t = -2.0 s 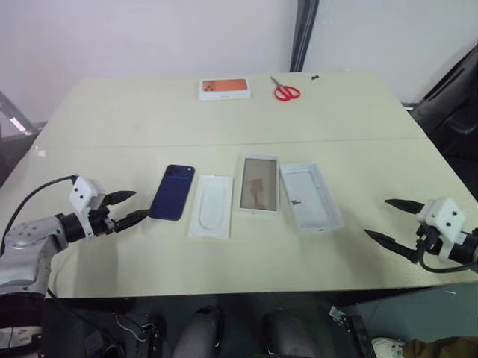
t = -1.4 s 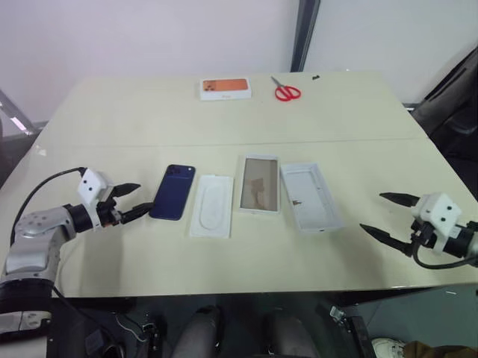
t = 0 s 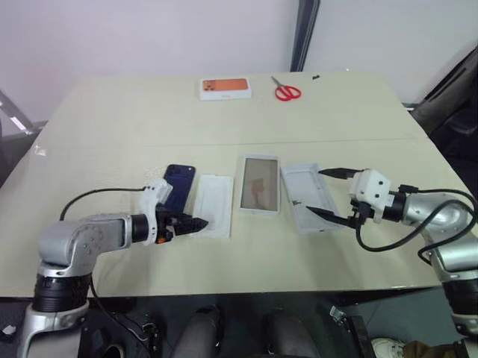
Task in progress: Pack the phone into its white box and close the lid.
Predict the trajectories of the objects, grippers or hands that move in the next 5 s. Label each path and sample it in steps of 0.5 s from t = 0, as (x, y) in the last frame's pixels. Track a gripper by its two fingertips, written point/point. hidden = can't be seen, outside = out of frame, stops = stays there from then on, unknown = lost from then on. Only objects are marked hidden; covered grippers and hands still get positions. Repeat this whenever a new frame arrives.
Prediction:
white insert tray: (212, 207) (212, 207) (216, 207) (211, 191) (206, 179) (215, 173) (227, 175) (232, 188) (236, 193) (237, 195) (236, 202)
white box base with brown interior: (260, 184) (260, 184) (260, 184) (260, 184) (260, 185) (250, 192) (237, 201) stops
left gripper: (208, 222)/(203, 226) (211, 213)/(205, 218) (206, 217)/(203, 220) (199, 202)/(197, 204) (195, 191)/(194, 193) (203, 186)/(202, 188) (215, 188)/(213, 190) (220, 198)/(218, 200) (216, 192)/(217, 198) (171, 179)/(196, 196) (164, 180)/(189, 200)
right gripper: (318, 172)/(305, 207) (320, 173)/(306, 207) (318, 171)/(305, 205) (286, 180)/(276, 214) (259, 198)/(253, 220) (245, 216)/(242, 226) (248, 213)/(245, 233) (280, 191)/(272, 218) (269, 175)/(260, 197) (236, 195)/(235, 197) (229, 217)/(228, 219)

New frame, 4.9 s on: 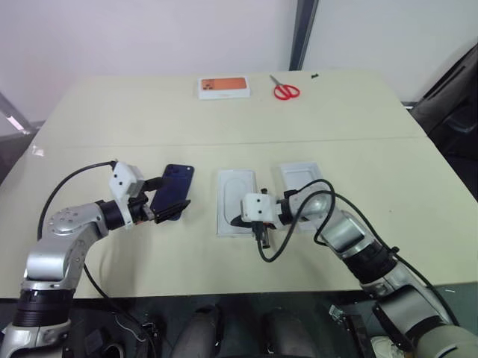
dark blue phone: (173, 192) (173, 192) (173, 192) (174, 193) (177, 196) (182, 195) (182, 193) (181, 194) (178, 193) (174, 191) (174, 188)
left gripper: (166, 180)/(191, 201) (156, 181)/(178, 197) (146, 183)/(166, 194) (145, 187)/(161, 191) (158, 192)/(173, 195) (172, 197)/(185, 198) (178, 200)/(188, 199) (183, 204)/(188, 202) (182, 202)/(185, 200) (180, 201)/(182, 199) (181, 198)/(183, 195)
right gripper: (231, 222)/(230, 224) (221, 199)/(220, 201) (210, 176)/(210, 178) (192, 175)/(192, 177) (188, 193)/(188, 195) (188, 204)/(188, 207) (188, 205)/(188, 207) (191, 206)/(191, 210) (207, 210)/(207, 224) (223, 214)/(223, 238) (231, 222)/(232, 249)

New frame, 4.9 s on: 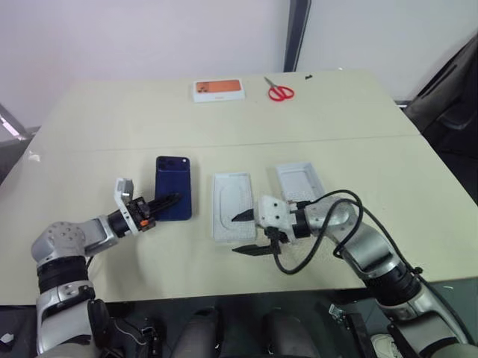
dark blue phone: (173, 188) (175, 187) (178, 184) (195, 174) (211, 171) (221, 177) stops
white insert tray: (233, 205) (234, 205) (232, 199) (227, 188) (226, 183) stops
white box base with brown interior: (233, 207) (234, 207) (232, 200) (227, 190) (226, 184) stops
left gripper: (181, 198)/(182, 195) (183, 197)/(184, 195) (185, 195)/(187, 193) (201, 186)/(203, 184) (216, 180)/(218, 178) (223, 181)/(225, 179) (216, 184)/(219, 181) (212, 185)/(216, 182) (212, 186)/(216, 183) (210, 186)/(215, 184) (214, 184)/(219, 182)
right gripper: (231, 220)/(232, 250) (231, 230)/(232, 244) (228, 228)/(228, 232) (231, 205)/(229, 219) (250, 191)/(245, 213) (254, 189)/(248, 209) (255, 186)/(249, 207) (259, 179)/(252, 199) (261, 174)/(253, 194) stops

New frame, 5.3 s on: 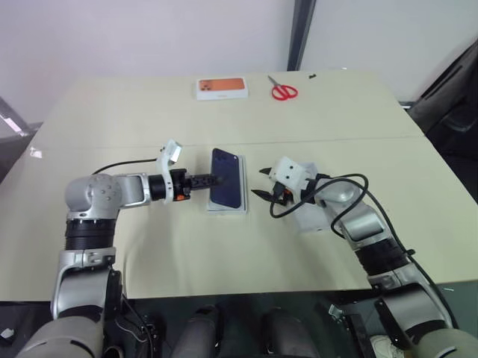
dark blue phone: (226, 178) (222, 182) (225, 183) (225, 183) (225, 183) (225, 183) (225, 183) (227, 183) (237, 183) (246, 181) (258, 192)
white insert tray: (227, 183) (229, 183) (229, 183) (229, 183) (229, 183) (229, 183) (229, 183) (230, 184) (239, 183) (244, 180) hidden
white box base with brown interior: (227, 185) (229, 185) (229, 185) (229, 185) (229, 185) (229, 185) (229, 185) (230, 185) (239, 185) (246, 183) (258, 193)
white box lid with blue phone picture: (311, 198) (311, 198) (311, 198) (311, 198) (311, 198) (311, 198) (311, 198) (307, 198) (304, 199) (308, 200) (320, 200)
left gripper: (219, 182)/(223, 180) (215, 188)/(220, 186) (211, 192)/(217, 189) (218, 189)/(223, 186) (229, 181)/(231, 180) (240, 177)/(242, 176) (202, 157)/(203, 158) (205, 182)/(206, 183) (223, 177)/(224, 179) (231, 169)/(231, 170) (237, 190)/(238, 192)
right gripper: (259, 171)/(251, 190) (258, 171)/(250, 190) (258, 172)/(249, 191) (256, 172)/(248, 191) (257, 171)/(249, 190) (261, 170)/(253, 189) (264, 174)/(263, 177) (260, 178)/(259, 180) (259, 181)/(259, 183) (265, 183)/(264, 185) (278, 189)/(277, 192)

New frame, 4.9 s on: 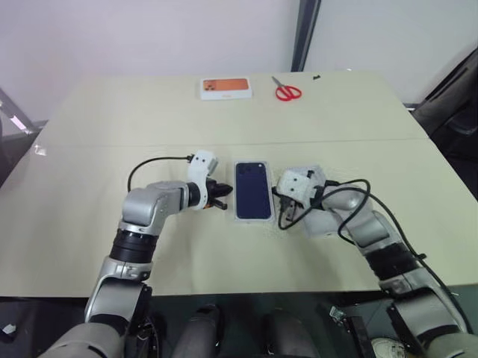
dark blue phone: (252, 190) (278, 199) stops
white box base with brown interior: (253, 192) (279, 201) stops
white box lid with blue phone picture: (316, 201) (336, 200) (337, 201) (337, 201) (337, 201) (336, 198) (321, 182) (269, 146) (250, 175) (252, 199) (274, 200)
left gripper: (232, 188)/(233, 189) (258, 200)/(258, 201) (259, 198)/(259, 200) (217, 179)/(222, 188) (209, 173)/(219, 198) (211, 177)/(219, 207) (211, 179)/(219, 209) (211, 171)/(221, 199) (212, 169)/(222, 191) (228, 192)/(229, 195) (271, 191)/(272, 193)
right gripper: (273, 188)/(272, 190) (298, 195)/(297, 198) (301, 198)/(300, 200) (325, 190)/(319, 194) (325, 195)/(310, 210) (322, 198)/(311, 217) (309, 192)/(307, 195) (264, 156)/(261, 154) (249, 182)/(246, 179) (249, 198)/(246, 196) (281, 175)/(277, 172)

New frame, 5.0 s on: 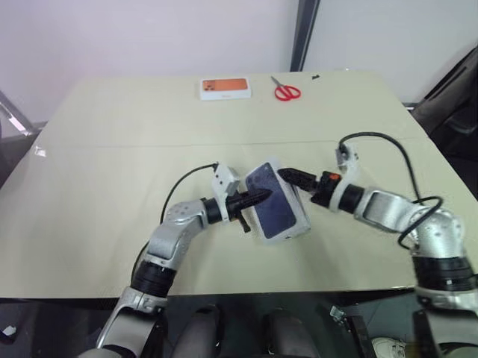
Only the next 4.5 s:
white box lid with blue phone picture: (274, 200) (272, 205) (275, 203) (282, 197) (287, 197) (286, 198) (286, 198) (286, 198) (286, 198) (285, 201)
left gripper: (271, 191)/(272, 193) (252, 196)/(252, 198) (248, 211)/(248, 214) (260, 203)/(260, 205) (263, 201)/(263, 203) (262, 201)/(262, 203) (258, 197)/(258, 199) (250, 187)/(250, 189) (266, 169)/(267, 171) (264, 183)/(264, 185)
right gripper: (281, 175)/(277, 172) (301, 186)/(300, 188) (299, 186)/(298, 188) (300, 185)/(300, 186) (305, 188)/(305, 189) (307, 191)/(306, 192) (307, 191)/(307, 192) (316, 181)/(315, 183) (290, 171)/(289, 173) (296, 191)/(288, 200)

